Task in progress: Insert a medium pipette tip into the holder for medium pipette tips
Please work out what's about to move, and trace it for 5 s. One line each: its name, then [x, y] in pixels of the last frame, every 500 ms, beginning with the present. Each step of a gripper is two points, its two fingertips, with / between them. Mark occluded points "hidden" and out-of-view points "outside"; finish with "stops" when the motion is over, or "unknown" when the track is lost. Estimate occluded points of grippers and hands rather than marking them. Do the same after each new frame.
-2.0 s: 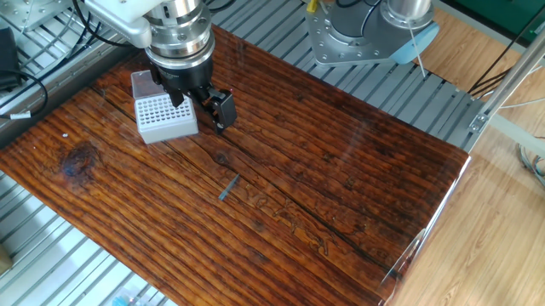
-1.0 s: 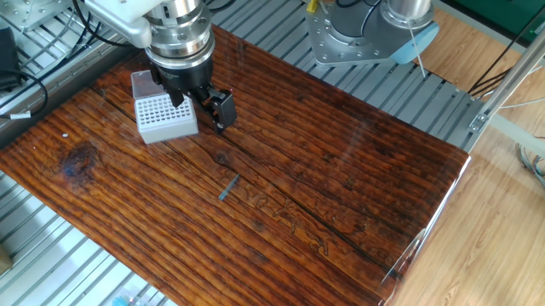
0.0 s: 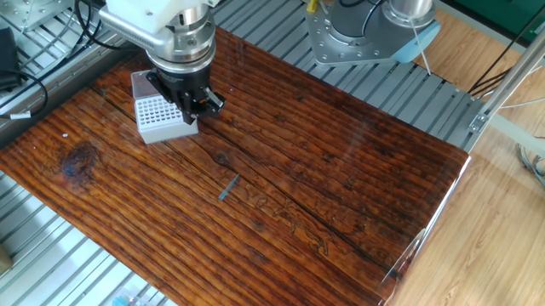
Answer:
gripper: [192, 120]/[192, 120] [193, 122]/[193, 122] [194, 121]/[193, 121] [191, 118]/[191, 118] [188, 122]/[188, 122] [190, 135]/[189, 135] [189, 136]/[189, 136] [195, 138]/[195, 138] [206, 127]/[206, 127] [197, 121]/[197, 121] [191, 138]/[190, 138]

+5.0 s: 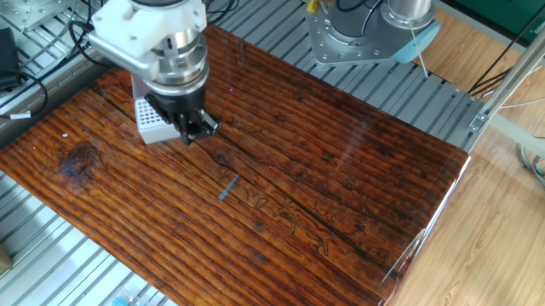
gripper: [190, 140]/[190, 140] [193, 149]/[193, 149] [194, 145]/[194, 144] [211, 159]/[199, 153] [222, 173]/[212, 166] [227, 180]/[218, 174] [229, 180]/[219, 174] [227, 191]/[217, 185] [224, 199]/[214, 192] stops

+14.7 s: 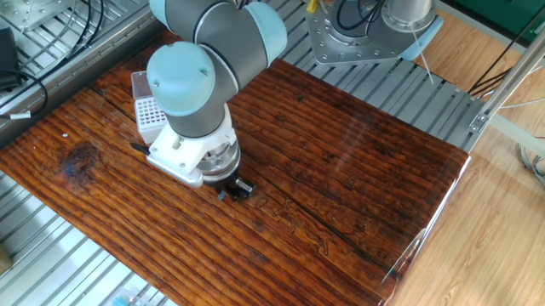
blue translucent pipette tip: [229, 187] [229, 187] [229, 187] [229, 187] [229, 187] [229, 187] [229, 186] [227, 183] [219, 177] [195, 167] [179, 162]
gripper: [237, 198]/[222, 190] [234, 203]/[220, 196] [233, 202]/[220, 195] [231, 201]/[219, 194] [231, 200]/[219, 195] [227, 200]/[219, 195] [224, 198]/[220, 196] [226, 193]/[223, 192] [224, 185]/[220, 184] [202, 173]/[197, 172] [183, 165]/[177, 164]

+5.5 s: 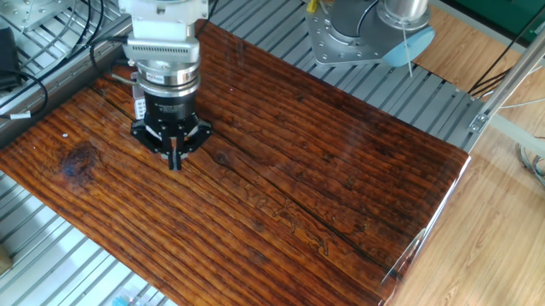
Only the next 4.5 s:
blue translucent pipette tip: [175, 162] [173, 159] [172, 155] [170, 152] [178, 163] [186, 173] [202, 183] [221, 196] stops
gripper: [180, 167]/[174, 167] [178, 165]/[173, 166] [175, 160]/[171, 161] [174, 156]/[170, 157] [174, 167]/[172, 168] [188, 182]/[183, 183] [211, 193]/[206, 195] [231, 192]/[223, 195] [230, 181]/[222, 184] [224, 189]/[219, 190]

